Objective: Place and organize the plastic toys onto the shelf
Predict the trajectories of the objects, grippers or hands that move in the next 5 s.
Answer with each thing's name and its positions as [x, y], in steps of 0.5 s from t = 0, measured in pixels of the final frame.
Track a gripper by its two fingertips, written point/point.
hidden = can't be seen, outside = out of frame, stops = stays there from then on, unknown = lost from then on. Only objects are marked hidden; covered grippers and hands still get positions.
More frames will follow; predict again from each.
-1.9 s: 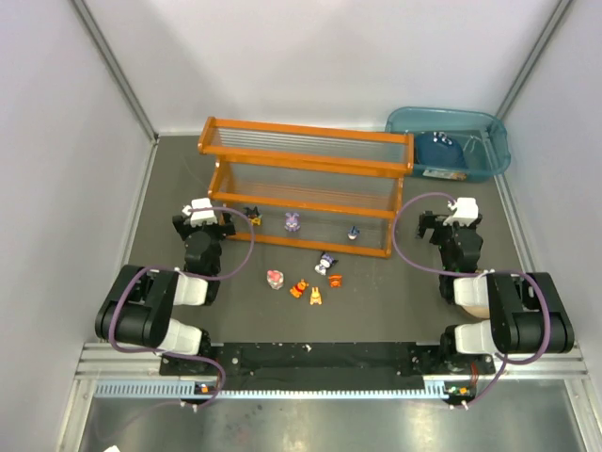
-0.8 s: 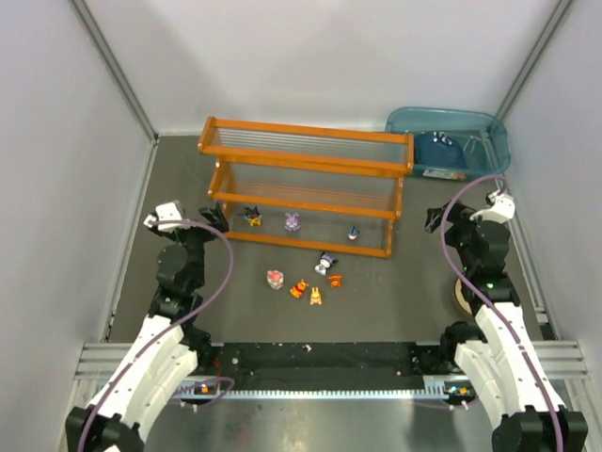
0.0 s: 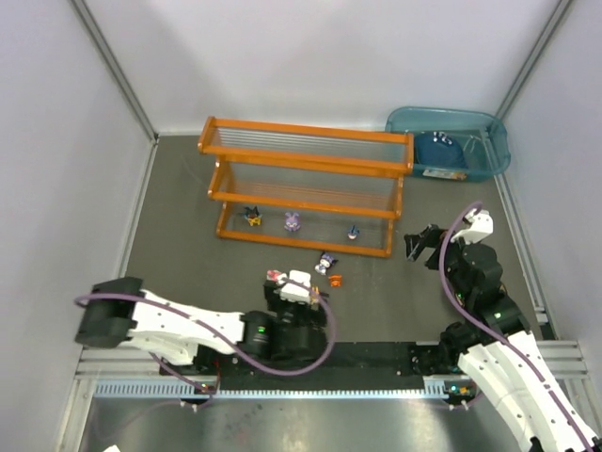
yellow rabbit toy: [315, 296] [315, 296] [315, 296] hidden hidden [315, 296] [315, 296] hidden hidden hidden [310, 257]
robot's left gripper: [289, 285]/[322, 293] [285, 293]/[320, 294] [293, 272]/[324, 276] [310, 283]/[336, 287] [308, 295]/[331, 297] [307, 300]/[329, 302] [303, 296]/[324, 298] [305, 293]/[323, 296] [308, 294]/[322, 296] [313, 294]/[319, 295] [311, 264]/[317, 265]

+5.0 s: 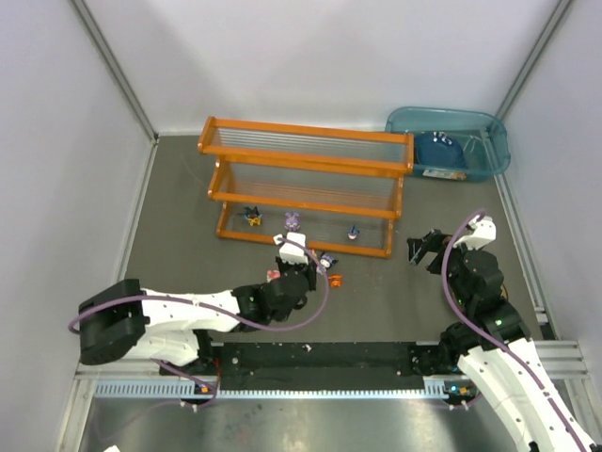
yellow rabbit toy: [310, 257] hidden hidden hidden hidden hidden hidden hidden hidden [323, 228] [323, 228]
robot's left gripper: [309, 258]/[316, 259] [316, 233]/[322, 235] [322, 227]/[328, 228] [320, 224]/[326, 225] [322, 223]/[328, 225] [321, 225]/[327, 226] [319, 225]/[327, 227] [315, 224]/[330, 228] [310, 219]/[330, 224] [322, 260]/[345, 265] [316, 280]/[339, 282]

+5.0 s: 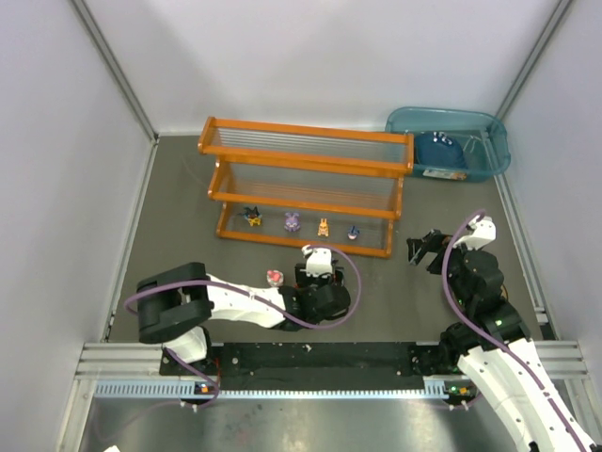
robot's left gripper: [316, 280]/[339, 282] [322, 277]/[345, 279] [331, 277]/[342, 278] [333, 277]/[342, 278] [334, 228]/[343, 231] [351, 198]/[359, 204] [359, 185]/[367, 190] [353, 192]/[361, 197] stops

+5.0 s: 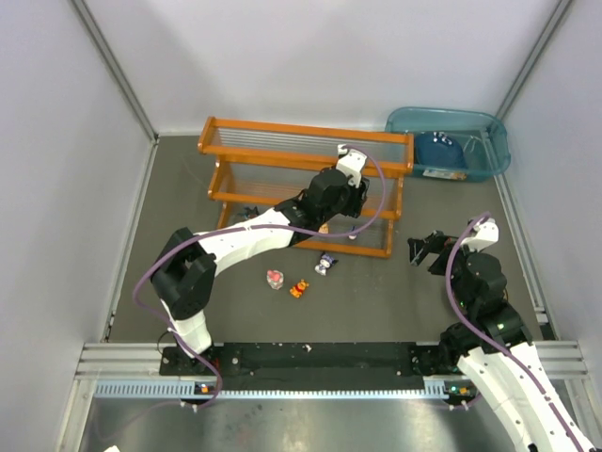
black-eared purple and white toy: [325, 263] [325, 263] [325, 263] [325, 263] hidden hidden hidden [323, 263] [324, 245] [333, 223] [359, 217]
robot's left gripper: [350, 190]/[364, 197] [345, 191]/[362, 199] [324, 185]/[346, 197] [299, 246]/[319, 258] [311, 257]/[331, 270] [316, 255]/[334, 265] [320, 256]/[332, 263] [319, 259]/[329, 264] [312, 234]/[323, 239] [330, 223]/[341, 226] [360, 207]/[371, 211]
robot's right gripper: [411, 239]/[441, 243] [411, 240]/[441, 244] [411, 240]/[441, 244] [411, 240]/[441, 244] [410, 242]/[440, 246] [410, 242]/[440, 246] [410, 242]/[440, 246] [410, 242]/[440, 246] [408, 242]/[436, 243] [390, 241]/[412, 230] [376, 245]/[394, 232]

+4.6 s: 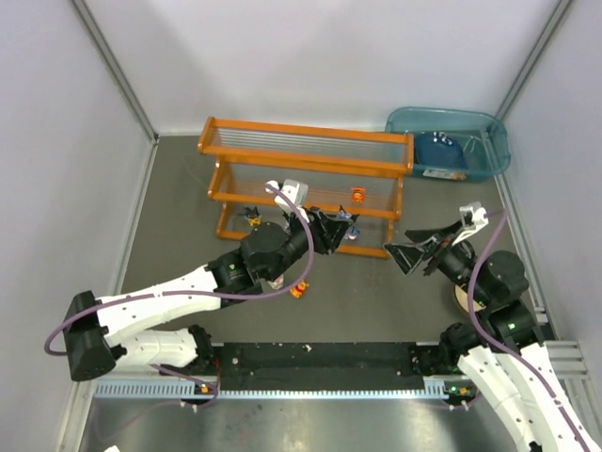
black-eared purple and white toy: [344, 218] [364, 217] [383, 215] [385, 220] [383, 225] [382, 229] [383, 228] [383, 228] [383, 228] [382, 228] [366, 227]
robot's left gripper: [339, 217]/[350, 220] [367, 210]/[378, 213] [381, 214]/[392, 218] [387, 219]/[397, 223] [381, 229]/[390, 233] [375, 234]/[387, 239] [370, 234]/[385, 241] [373, 219]/[388, 225] [378, 229]/[388, 234] [379, 230]/[388, 234] [370, 235]/[379, 239]
robot's right gripper: [386, 242]/[406, 231] [375, 243]/[394, 230] [376, 239]/[392, 228] [380, 236]/[386, 232] [377, 245]/[382, 241] [379, 244]/[384, 239] [377, 244]/[383, 239] [375, 246]/[380, 241] [375, 246]/[380, 241] [375, 246]/[380, 241] [375, 248]/[397, 228]

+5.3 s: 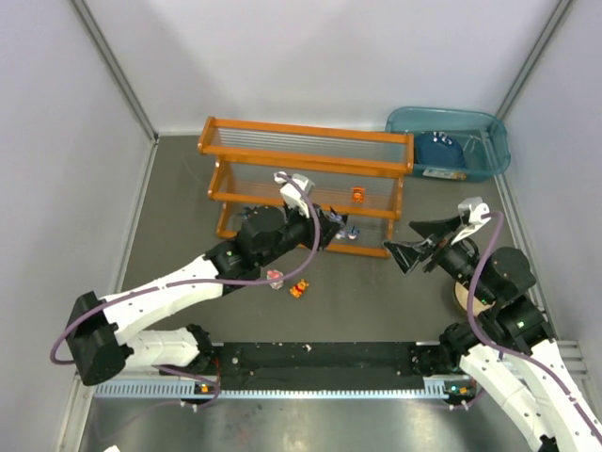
black-eared purple and white toy: [337, 222] [326, 200] [319, 187] [320, 186] stops
robot's left gripper: [332, 219]/[342, 224] [318, 190]/[329, 195] [313, 183]/[324, 187] [315, 183]/[326, 187] [317, 185]/[327, 188] [317, 186]/[328, 189] [317, 187]/[329, 191] [314, 187]/[331, 194] [297, 190]/[319, 198] [266, 238]/[292, 249] [260, 258]/[287, 267]

